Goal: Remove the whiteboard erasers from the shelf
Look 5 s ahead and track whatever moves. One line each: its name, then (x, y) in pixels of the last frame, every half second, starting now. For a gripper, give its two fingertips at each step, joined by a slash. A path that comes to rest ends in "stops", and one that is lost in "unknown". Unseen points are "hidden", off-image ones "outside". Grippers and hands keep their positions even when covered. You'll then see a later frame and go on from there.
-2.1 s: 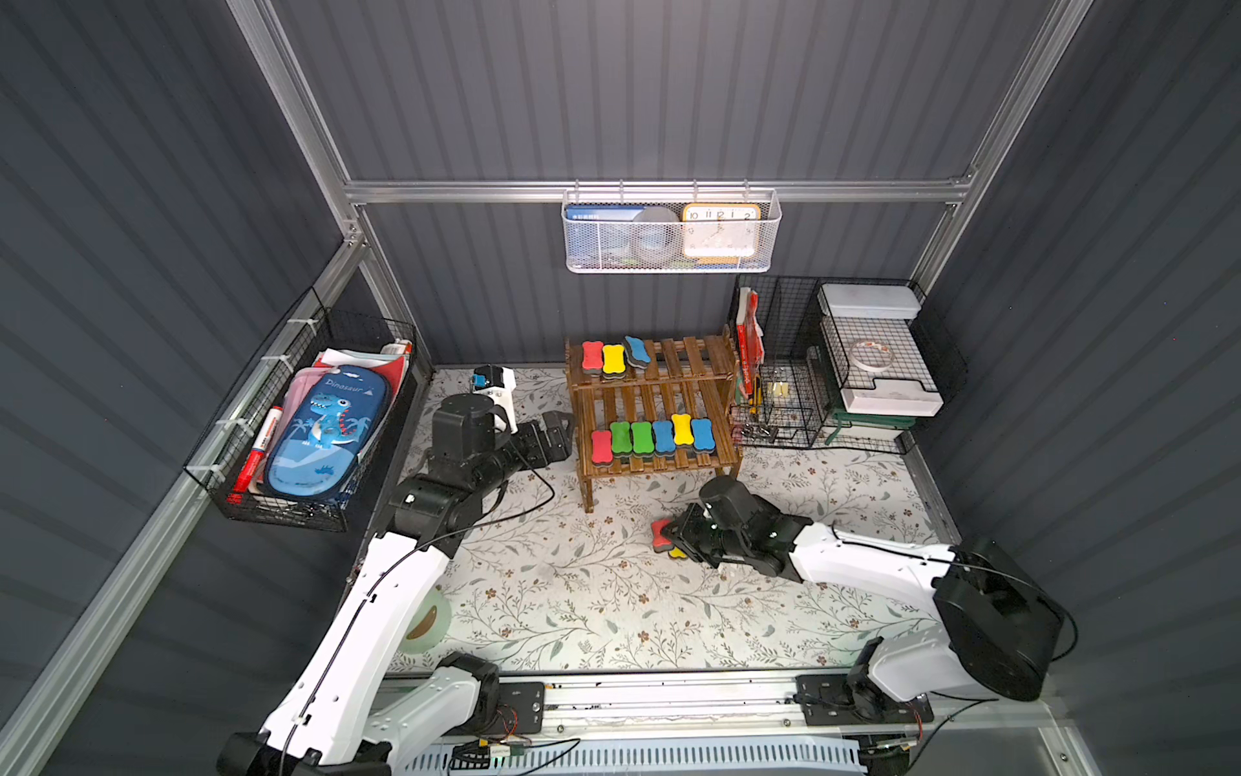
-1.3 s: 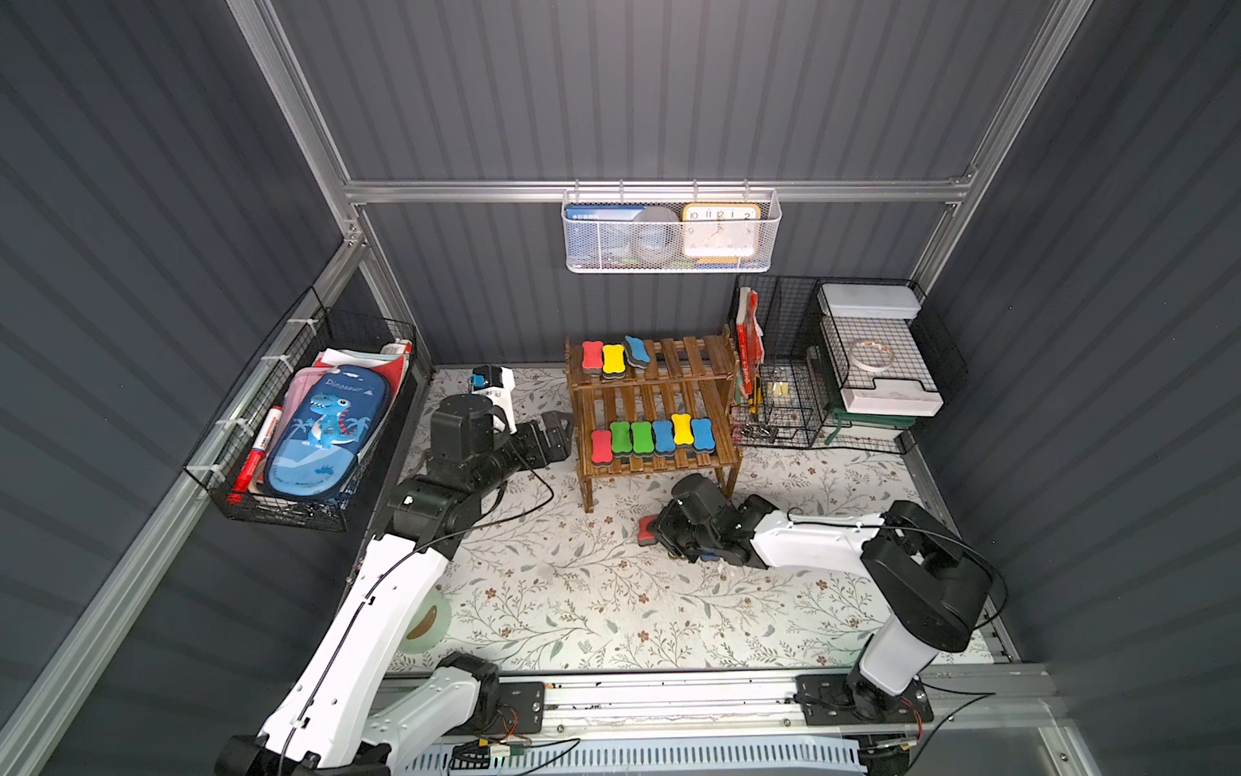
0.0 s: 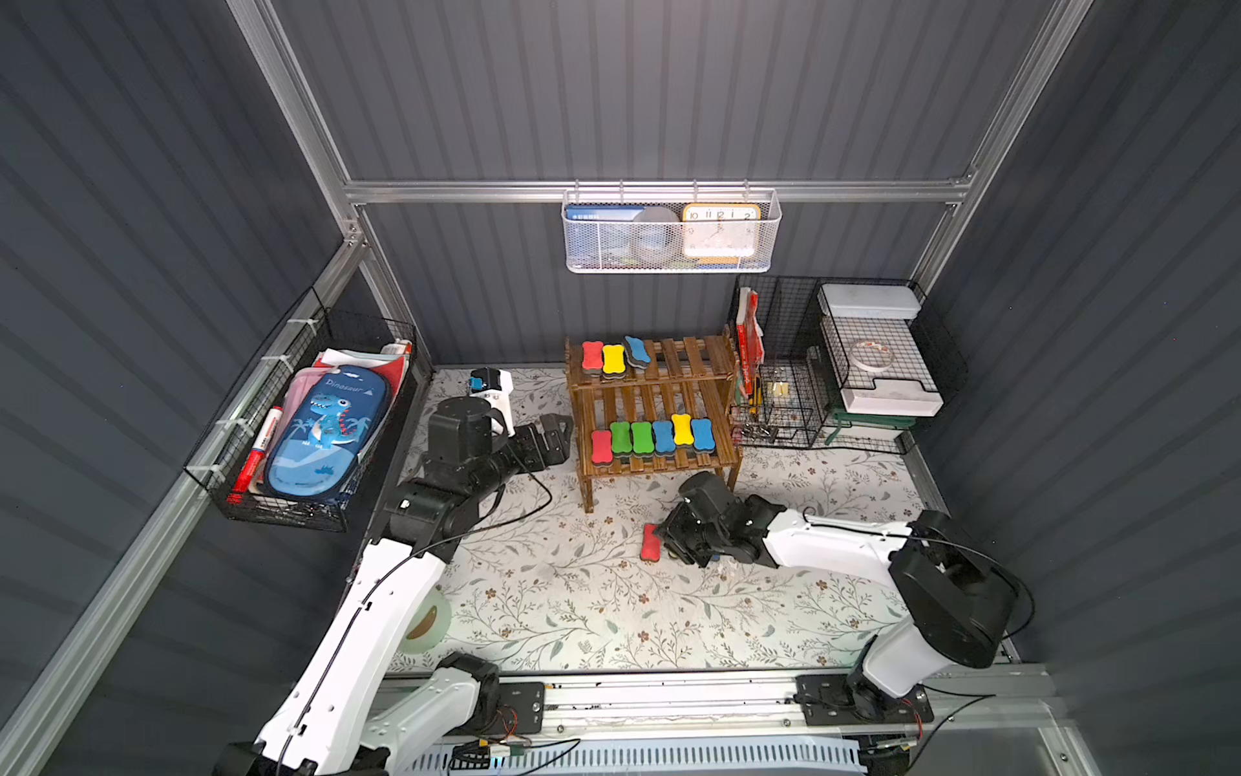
blue eraser: (636, 351) (636, 351) (636, 351) (636, 351) (636, 351) (634, 351) (632, 351) (630, 353) (630, 353) (641, 349) (655, 392)
right gripper: (661, 522)/(663, 555) (660, 430)/(663, 465) (654, 348)/(658, 384) (640, 334)/(644, 368) (632, 338)/(636, 369) (630, 338)/(634, 369) (629, 338)/(632, 369) (632, 340)/(634, 372) (632, 341)/(634, 372) (645, 338)/(647, 371) (659, 382)/(660, 416)

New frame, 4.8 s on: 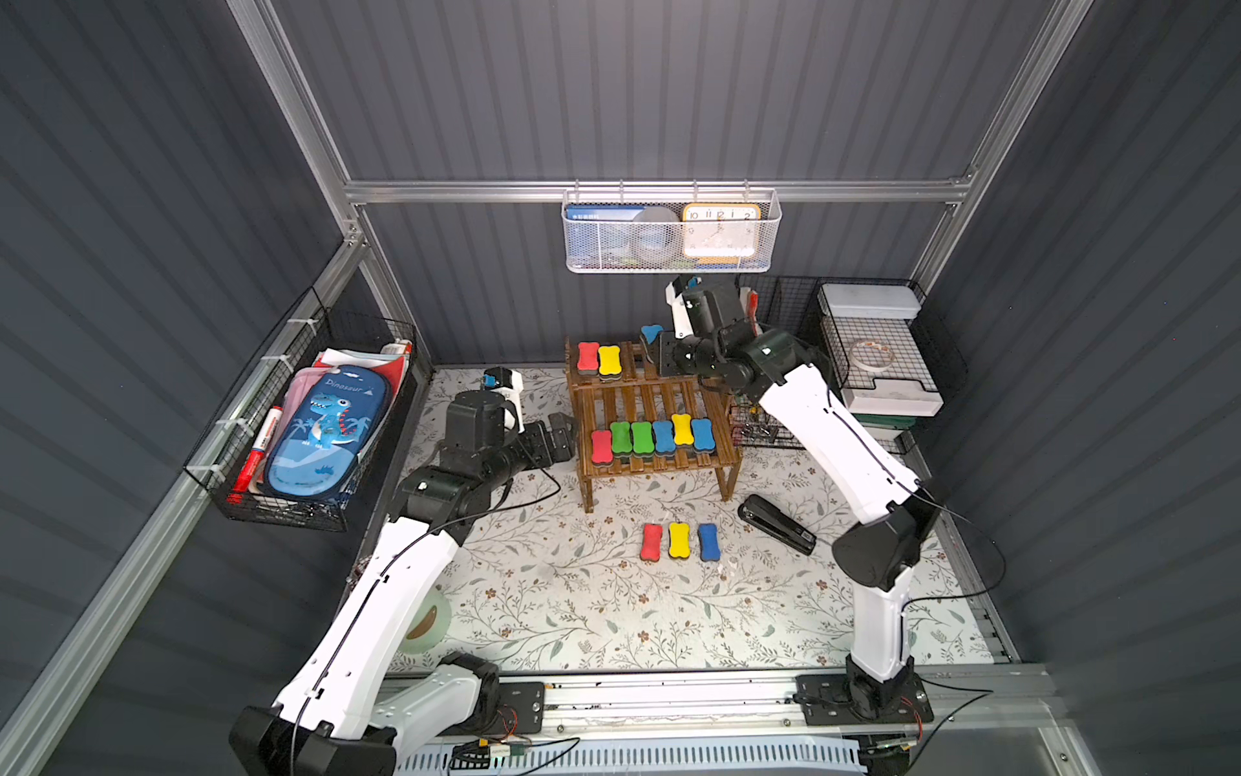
blue eraser: (654, 343) (656, 447) hidden hidden hidden (620, 541) stops
left gripper: (570, 417)/(572, 456) (569, 416)/(571, 455) (563, 410)/(563, 451) (558, 407)/(556, 450) (556, 411)/(554, 455) (555, 413)/(553, 458) (560, 410)/(557, 454) (571, 396)/(567, 440) (584, 379)/(579, 421) (600, 365)/(594, 405) (621, 356)/(615, 394)
right gripper: (657, 334)/(659, 369) (660, 438)/(661, 471) (640, 494)/(640, 527) (616, 511)/(617, 544) (615, 516)/(618, 547) (615, 518)/(619, 551) (625, 500)/(631, 537) (662, 460)/(668, 497) (719, 411)/(718, 443) (752, 408)/(748, 435) (744, 446)/(741, 471)

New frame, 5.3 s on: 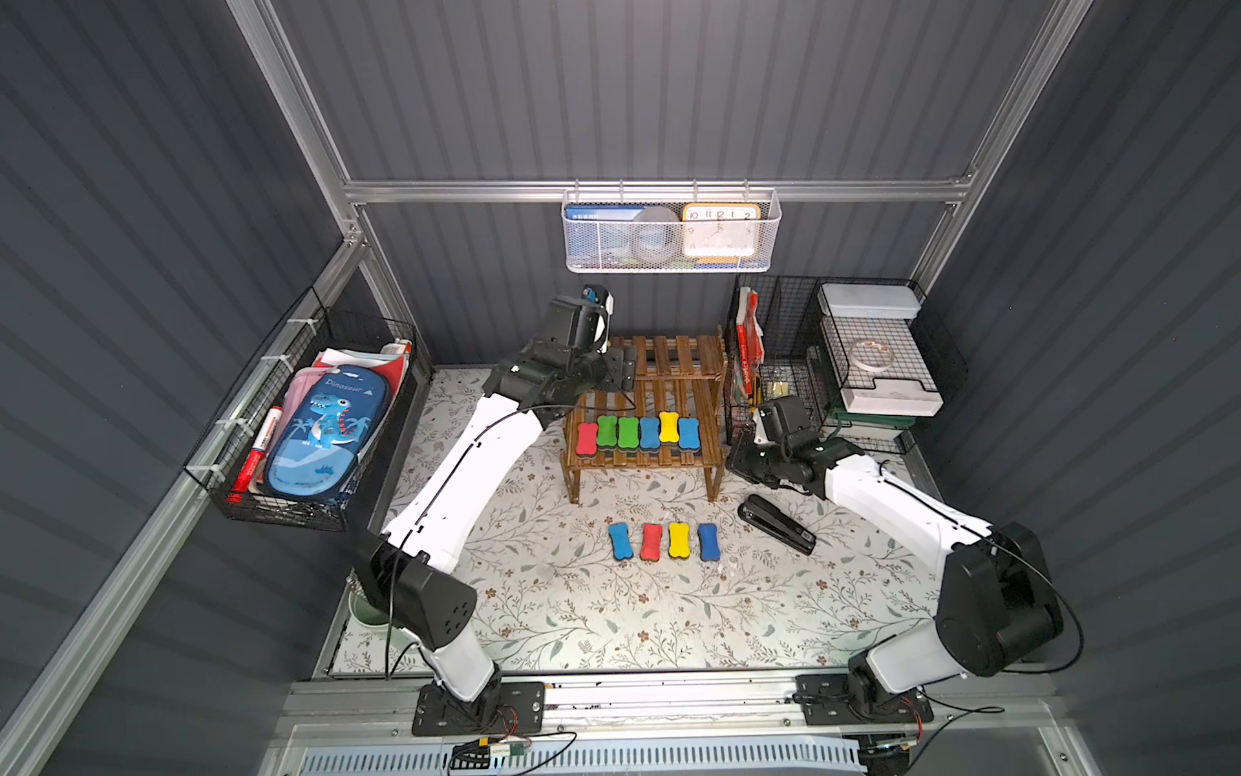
left gripper: (632, 351)/(626, 388) (611, 339)/(607, 369) stops

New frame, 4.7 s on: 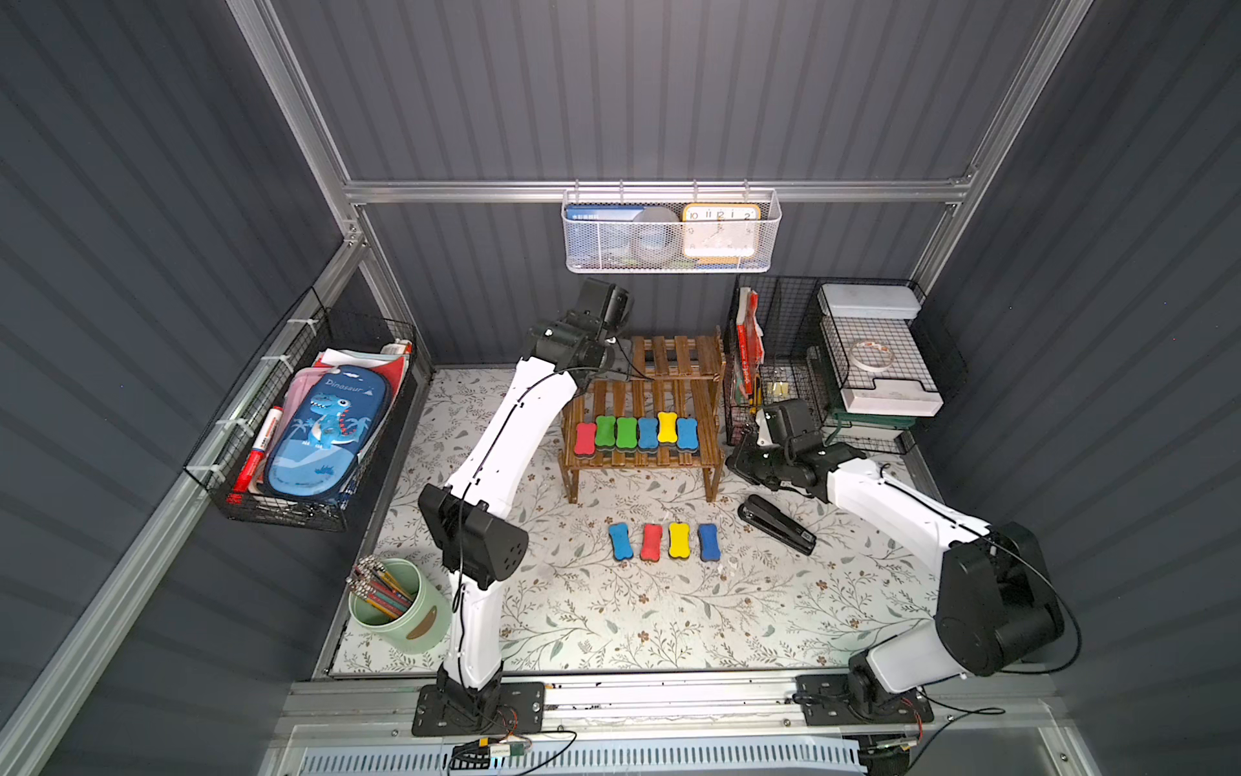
left gripper: (603, 339)/(599, 369) (605, 338)/(601, 367) (607, 414)/(603, 445) (609, 491)/(605, 524) (607, 518)/(603, 550) (607, 521)/(603, 553) (605, 520)/(600, 553) (605, 516)/(599, 557) (601, 415)/(596, 454) (592, 345)/(587, 381) (579, 334)/(576, 368)

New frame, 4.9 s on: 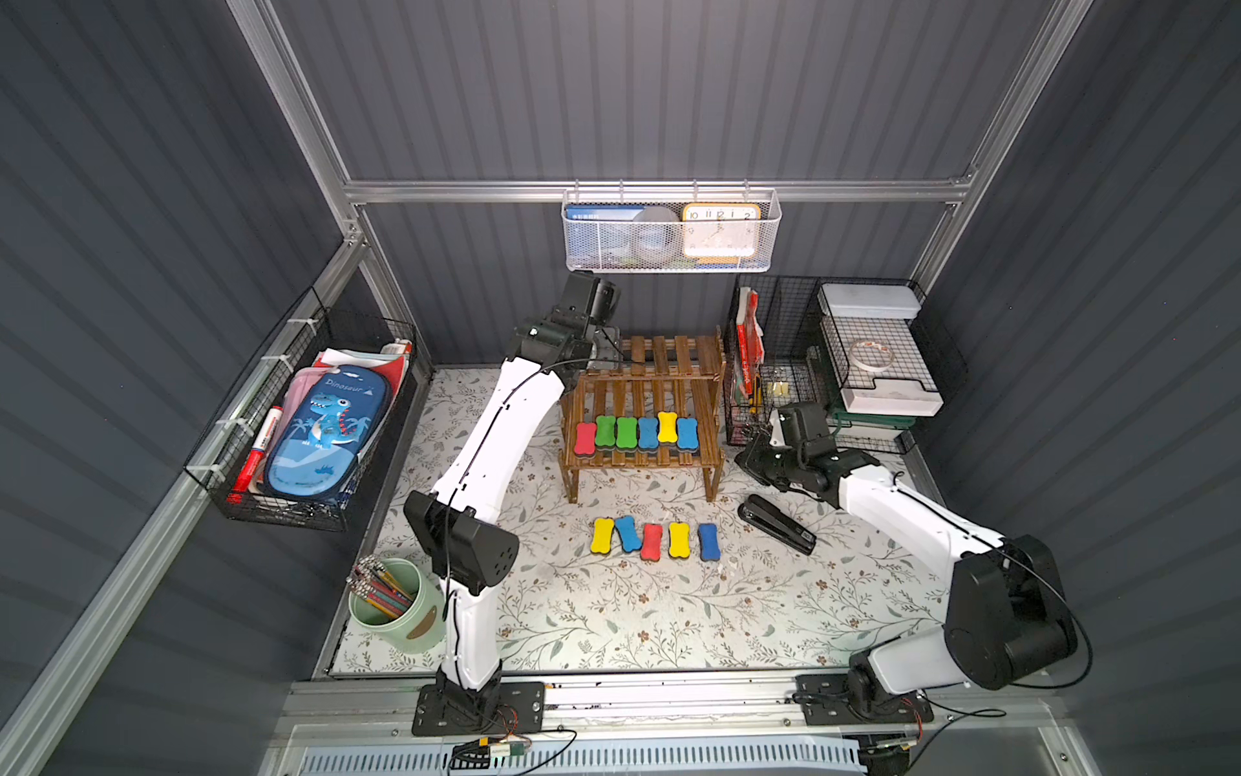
left gripper: (580, 334)/(576, 369) (576, 336)/(574, 367) (576, 338)/(574, 365) (578, 338)/(574, 365) (589, 359)/(586, 388) (578, 469)/(574, 501) (578, 520)/(576, 551) (576, 518)/(578, 551) (576, 516)/(578, 553) (581, 497)/(584, 536) (586, 479)/(591, 519)
right gripper: (745, 444)/(739, 468) (747, 444)/(741, 468) (748, 444)/(743, 468) (748, 444)/(743, 468) (748, 444)/(743, 468) (748, 444)/(743, 468) (748, 444)/(743, 468) (748, 444)/(743, 468) (748, 444)/(743, 468) (729, 436)/(725, 463) (710, 428)/(707, 459)

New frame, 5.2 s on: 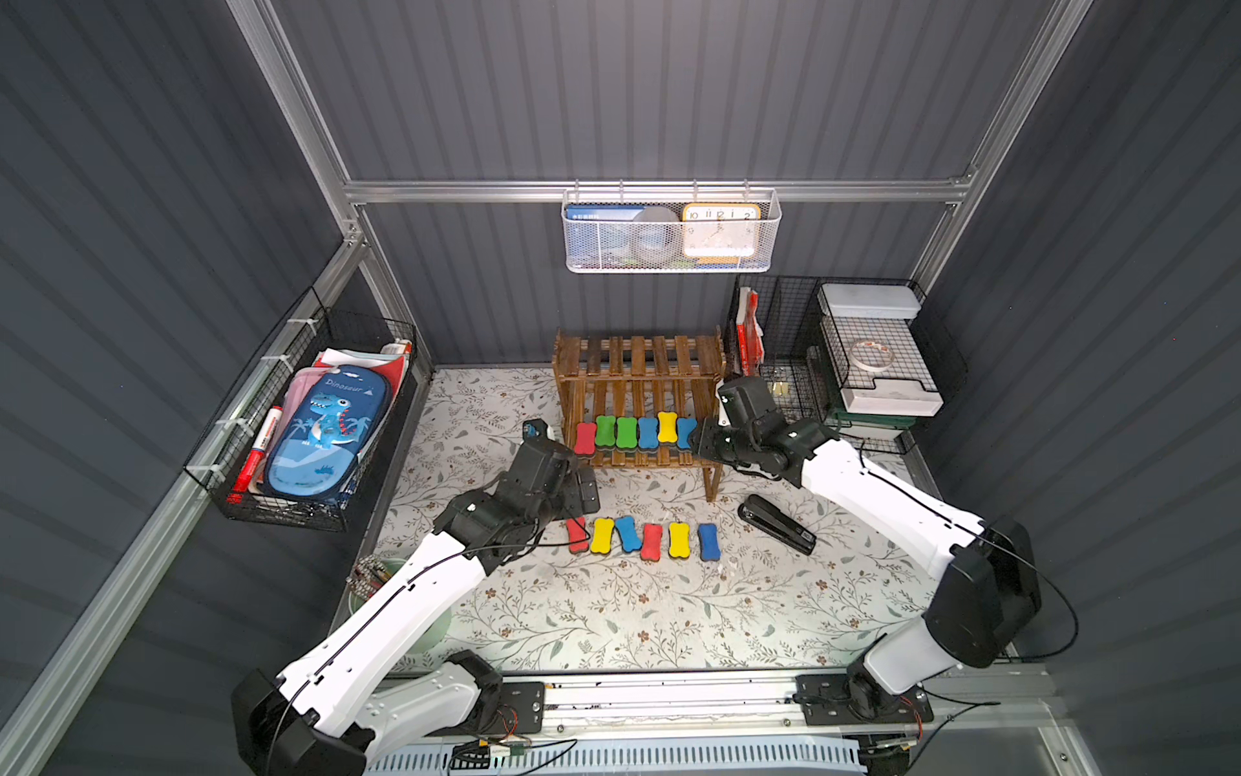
blue eraser: (686, 433) (686, 433) (686, 433) (686, 433) (686, 433) (686, 433) (686, 433) (686, 433) (686, 433) (705, 485) (725, 542)
right gripper: (702, 425)/(700, 458) (694, 418)/(692, 453) (689, 416)/(689, 452) (687, 416)/(687, 451) (686, 416)/(686, 450) (685, 417)/(685, 448) (685, 417)/(685, 448) (685, 417)/(685, 448) (685, 417)/(685, 448) (704, 469)/(703, 500) (725, 525)/(723, 556)

